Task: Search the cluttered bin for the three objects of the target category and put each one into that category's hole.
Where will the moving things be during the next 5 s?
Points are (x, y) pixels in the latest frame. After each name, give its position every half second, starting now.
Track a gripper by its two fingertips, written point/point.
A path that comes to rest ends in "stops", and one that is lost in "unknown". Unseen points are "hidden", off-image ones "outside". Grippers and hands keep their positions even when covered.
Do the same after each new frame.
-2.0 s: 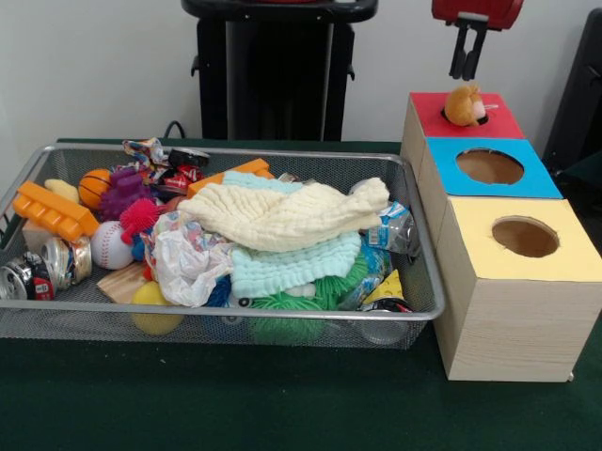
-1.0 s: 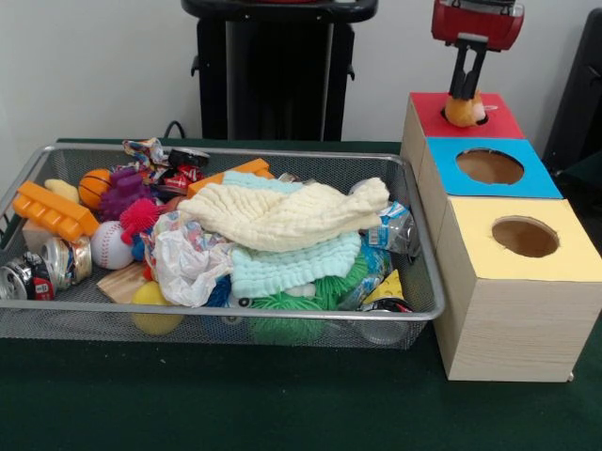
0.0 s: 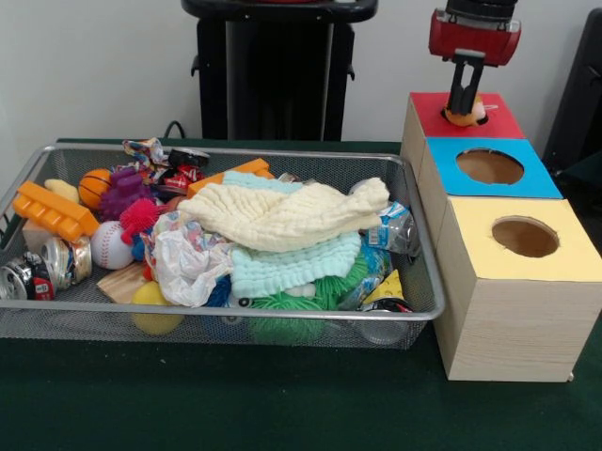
gripper: (453, 110)/(453, 110) (452, 120)/(452, 120) (454, 123)/(454, 123) (455, 124)/(455, 124) (456, 123)/(456, 123) (461, 118)/(461, 118) (471, 95)/(471, 95) (473, 90)/(473, 90) (473, 90)/(473, 90) (464, 91)/(464, 91) (459, 96)/(459, 96)

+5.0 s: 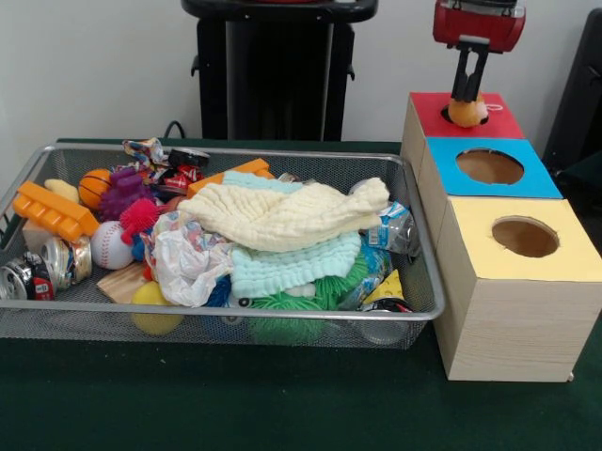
small tan plush toy: (468, 111) (467, 111) (467, 112) (467, 112) (468, 109) (475, 90) (467, 104) stops
gripper: (459, 97)/(459, 97) (452, 106)/(452, 106) (449, 113)/(449, 113) (449, 115)/(449, 115) (452, 109)/(452, 109) (469, 68)/(469, 68) (470, 43)/(470, 43) stops

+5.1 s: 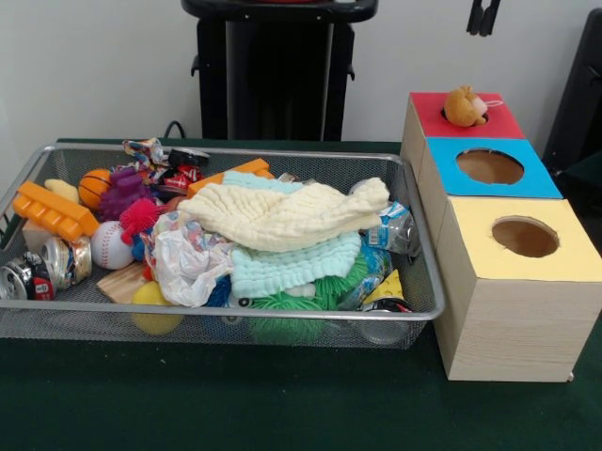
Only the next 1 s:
gripper: (473, 31)/(473, 31) outside outside

